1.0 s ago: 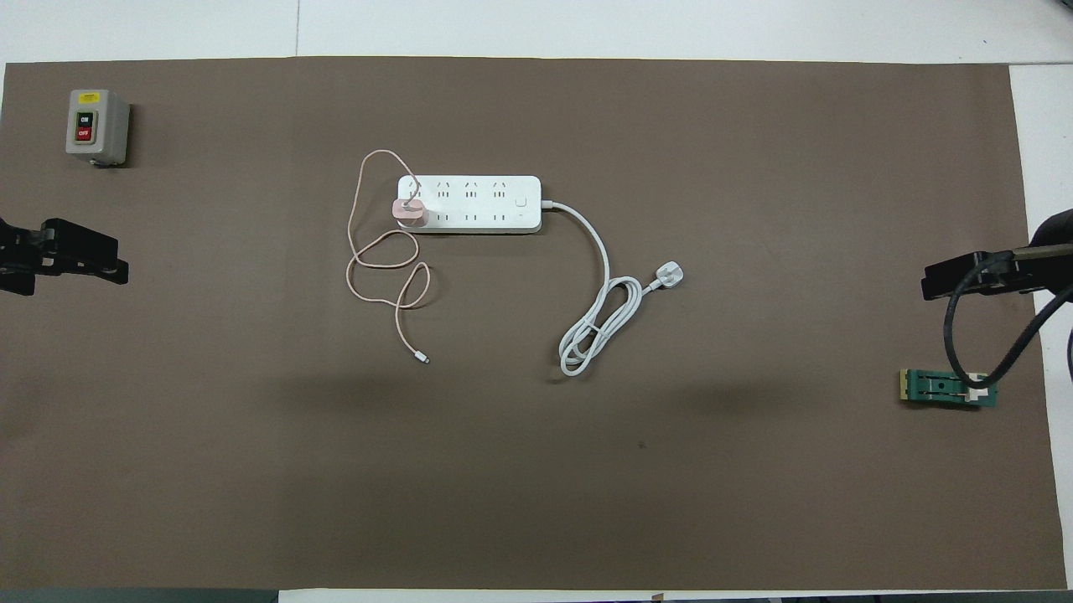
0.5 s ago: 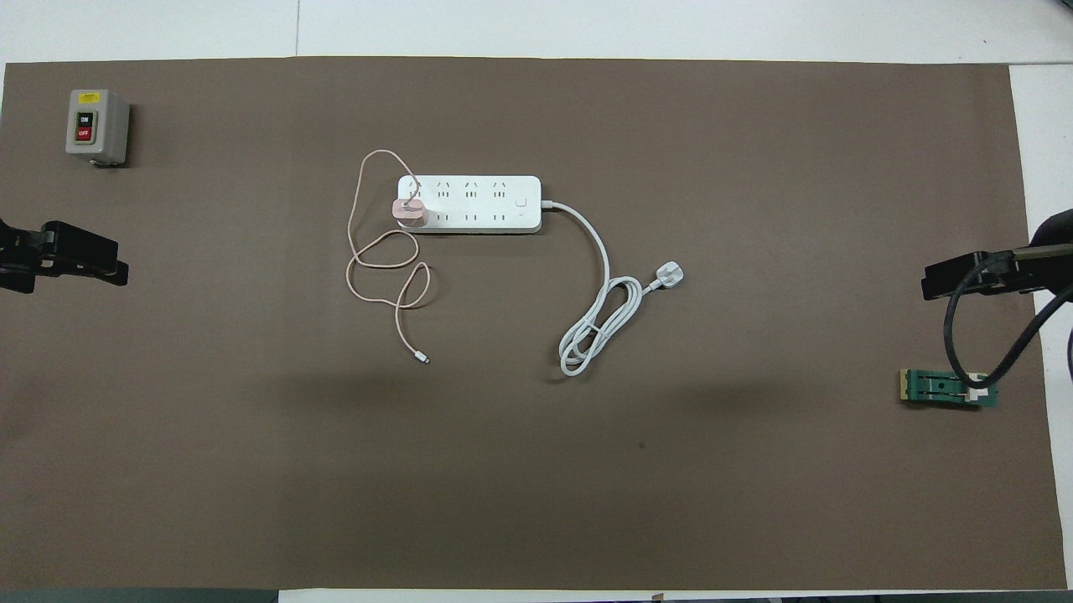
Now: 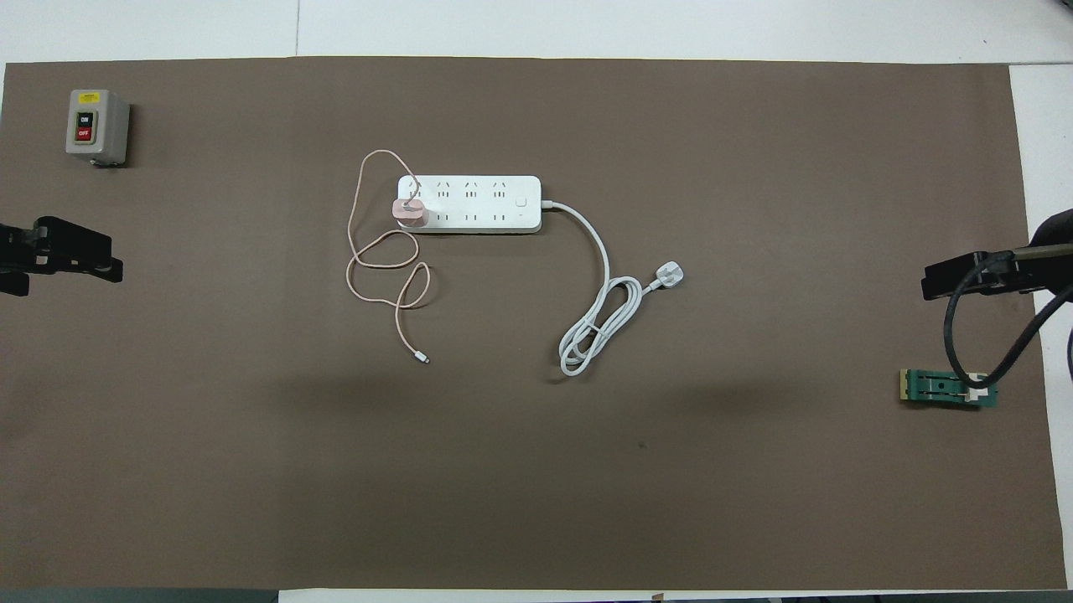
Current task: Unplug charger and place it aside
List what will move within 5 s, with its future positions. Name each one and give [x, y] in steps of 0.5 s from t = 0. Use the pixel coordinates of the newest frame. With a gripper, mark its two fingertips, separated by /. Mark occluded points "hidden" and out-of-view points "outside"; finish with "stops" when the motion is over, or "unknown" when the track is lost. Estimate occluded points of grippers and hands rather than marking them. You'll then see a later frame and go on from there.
robot's left gripper: [108, 270]/[19, 290] [163, 246]/[84, 289] [271, 179]/[242, 248] [346, 192]/[347, 254] [354, 179]/[364, 239] [361, 176]/[373, 234] [370, 183]/[382, 240] [392, 188]/[402, 245] [400, 193]/[409, 243] [404, 203]/[407, 223] [404, 203]/[407, 223]
robot's right gripper: [1019, 282]/[930, 288] [1019, 282]/[930, 288] [1019, 282]/[930, 288] [1019, 282]/[930, 288] [1018, 282]/[929, 288] [964, 288]/[878, 283] [766, 300]/[695, 264] [628, 292]/[580, 239] [546, 273]/[521, 218] [525, 256]/[510, 200] [520, 236]/[507, 182]

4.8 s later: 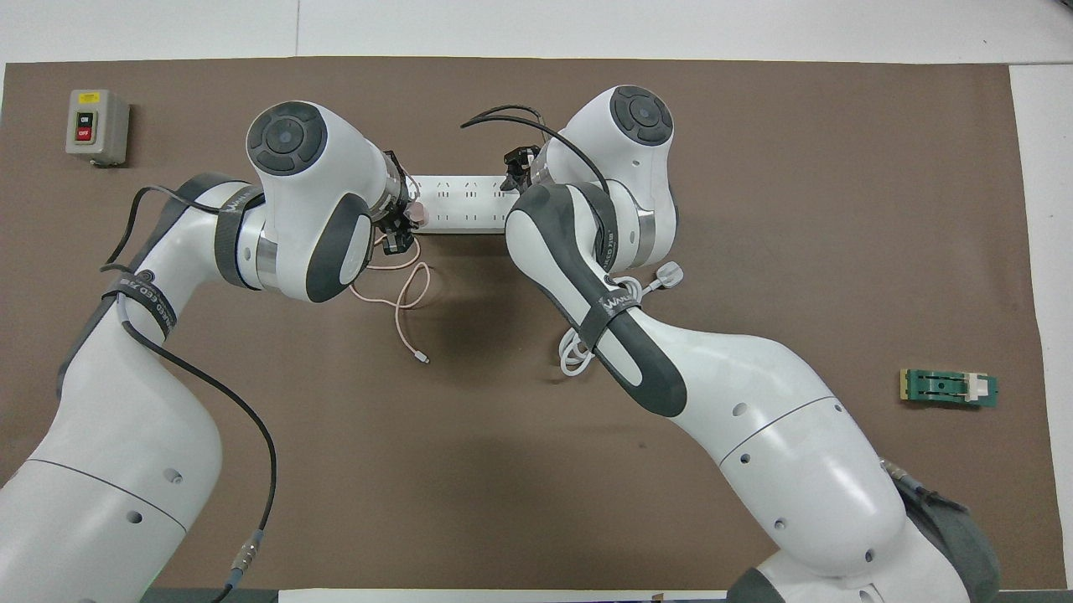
pink charger with cable: [409, 211] [409, 211] [409, 211] [405, 207] [301, 185] [126, 199] [72, 246] [150, 299] [134, 317] stops
robot's left gripper: [404, 203]/[407, 223] [404, 203]/[407, 223] [404, 203]/[407, 223] [403, 202]/[406, 222] [285, 161]/[288, 184] [109, 181]/[104, 207] [23, 227]/[9, 250] [80, 247]/[45, 293] [66, 234]/outside [91, 260]/[6, 295] [92, 293]/[1, 316]
robot's right gripper: [520, 243]/[506, 189] [524, 229]/[511, 174] [523, 228]/[512, 175] [523, 228]/[512, 175] [523, 228]/[512, 175] [521, 229]/[510, 174] [550, 204]/[535, 143] [683, 182]/[641, 118] [880, 170]/[803, 137] [1001, 156]/[909, 160] [1044, 228]/[951, 243]

